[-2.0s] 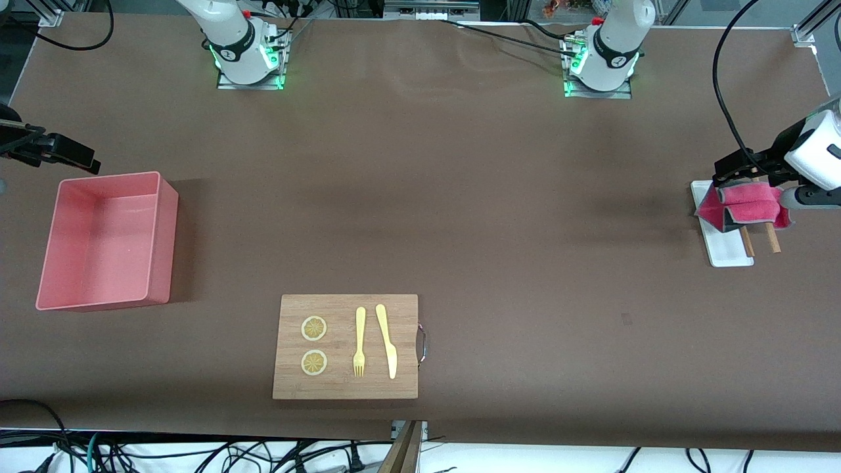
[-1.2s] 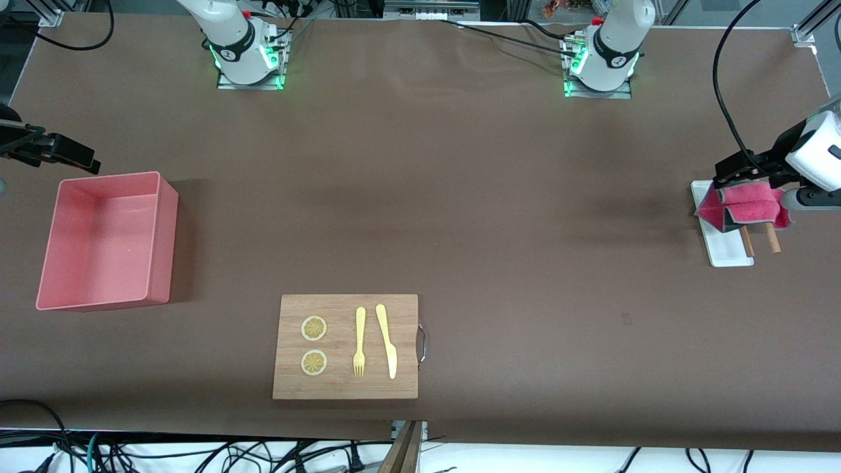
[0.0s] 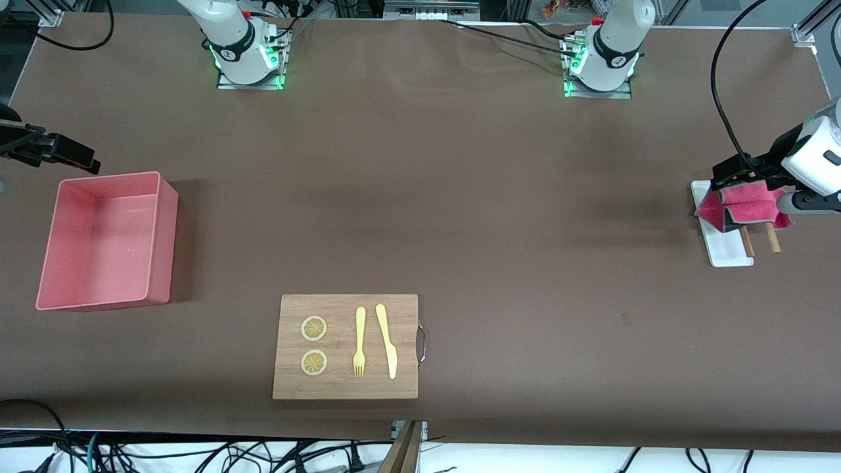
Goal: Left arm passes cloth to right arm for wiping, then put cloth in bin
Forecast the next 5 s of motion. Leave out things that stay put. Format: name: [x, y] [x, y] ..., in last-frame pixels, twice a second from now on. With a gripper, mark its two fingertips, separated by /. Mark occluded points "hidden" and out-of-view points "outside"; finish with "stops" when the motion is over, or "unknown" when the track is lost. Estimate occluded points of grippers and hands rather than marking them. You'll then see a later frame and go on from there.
pink and grey cloth: [741, 206] [741, 206] [741, 206] [741, 206] [741, 206] [741, 206] [741, 206] [741, 206] [740, 206] [741, 218] [742, 235]
robot's left gripper: [715, 186]/[766, 185] [718, 190]/[768, 188] [719, 194]/[768, 191] [726, 204]/[772, 205] [734, 210]/[774, 224] [746, 207]/[773, 235] [745, 210]/[762, 242] [743, 208]/[758, 240] [745, 216]/[750, 230] [744, 217]/[746, 223] [757, 219]/[758, 220]

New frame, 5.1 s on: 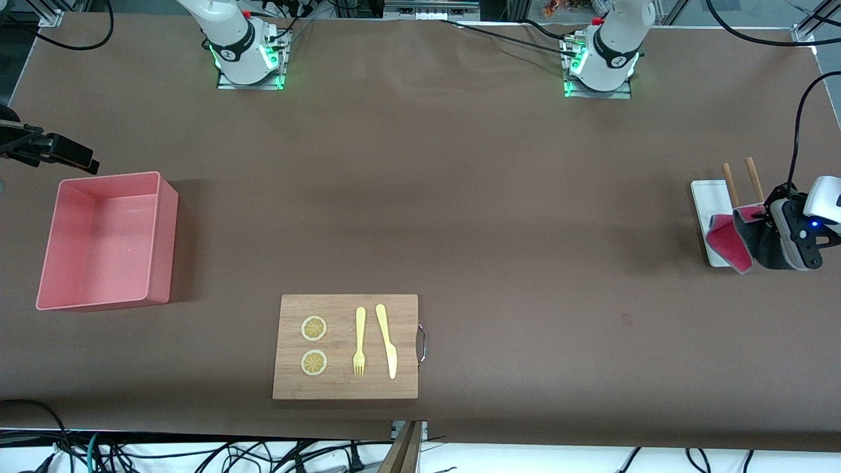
pink and grey cloth: [742, 239] [663, 218] [524, 194] [428, 183] [362, 176] [353, 177] [353, 177] [353, 175] [353, 174] [352, 180] [347, 198]
robot's left gripper: [757, 216]/[758, 218] [677, 207]/[678, 208] [540, 187]/[541, 188] [417, 171]/[419, 171] [355, 161]/[356, 160] [355, 166]/[356, 165] [354, 165]/[355, 165] [351, 166]/[352, 166] [351, 167]/[352, 166] [350, 173]/[358, 167] [379, 203]/[407, 179]
robot's right gripper: [41, 162]/[94, 169] [56, 170]/[107, 176] [114, 202]/[161, 204] [224, 226]/[259, 242] [270, 219]/[298, 243] [284, 211]/[308, 240] [312, 195]/[335, 228] [319, 178]/[342, 208] [337, 185]/[340, 189] [337, 186]/[338, 188] [330, 191]/[331, 192]

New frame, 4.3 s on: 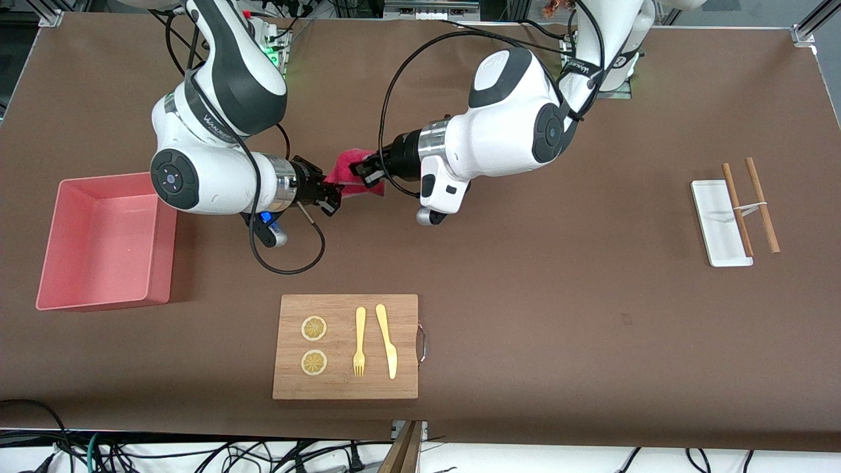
pink and grey cloth: [353, 173] [349, 191] [345, 209] [357, 214] [368, 217] [320, 226] [281, 227] [282, 227] [327, 232] [362, 231] [350, 228]
robot's left gripper: [351, 168]/[353, 166] [362, 195]/[383, 177] [450, 225]/[478, 199] [574, 230]/[601, 214] [667, 187]/[706, 180] [661, 148]/[708, 143] [671, 169]/[720, 163] [688, 177]/[737, 173] [705, 178]/[754, 174] stops
robot's right gripper: [338, 186]/[339, 187] [335, 188]/[336, 189] [323, 202]/[324, 203] [341, 208]/[342, 209] [348, 214]/[349, 215] [293, 234]/[295, 235] [248, 238]/[250, 239] [254, 240]/[256, 240] [310, 240]/[312, 241] [361, 233]/[363, 234] [351, 236]/[352, 237]

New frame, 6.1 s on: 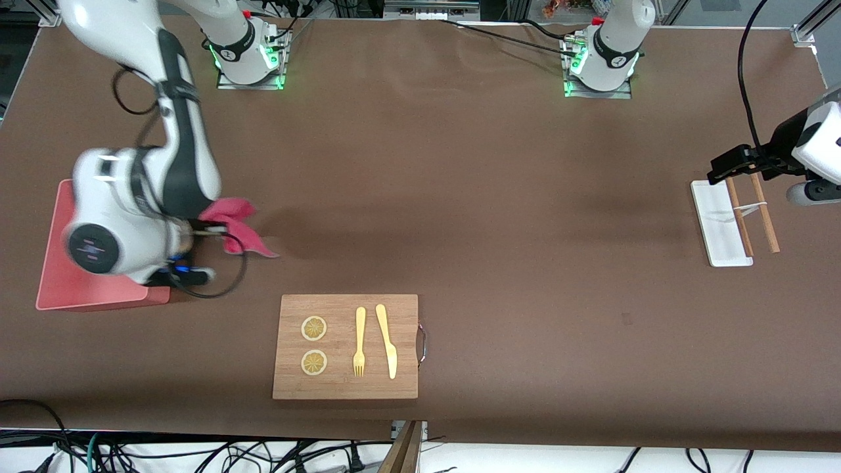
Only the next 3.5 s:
pink and grey cloth: [235, 226] [149, 207] [90, 197] [114, 213] [134, 226] stops
robot's left gripper: [711, 179]/[761, 174] [733, 175]/[784, 169] [730, 169]/[780, 163] [732, 168]/[782, 162] [735, 164]/[786, 160] [737, 163]/[788, 159] [740, 167]/[792, 164] [739, 169]/[791, 166]
robot's right gripper: [212, 226]/[214, 226] [87, 191]/[90, 191] [54, 199]/[56, 199] [73, 220]/[88, 217] [53, 229]/[96, 221] [42, 220]/[88, 213] [68, 191]/[119, 190] [30, 152]/[85, 152]

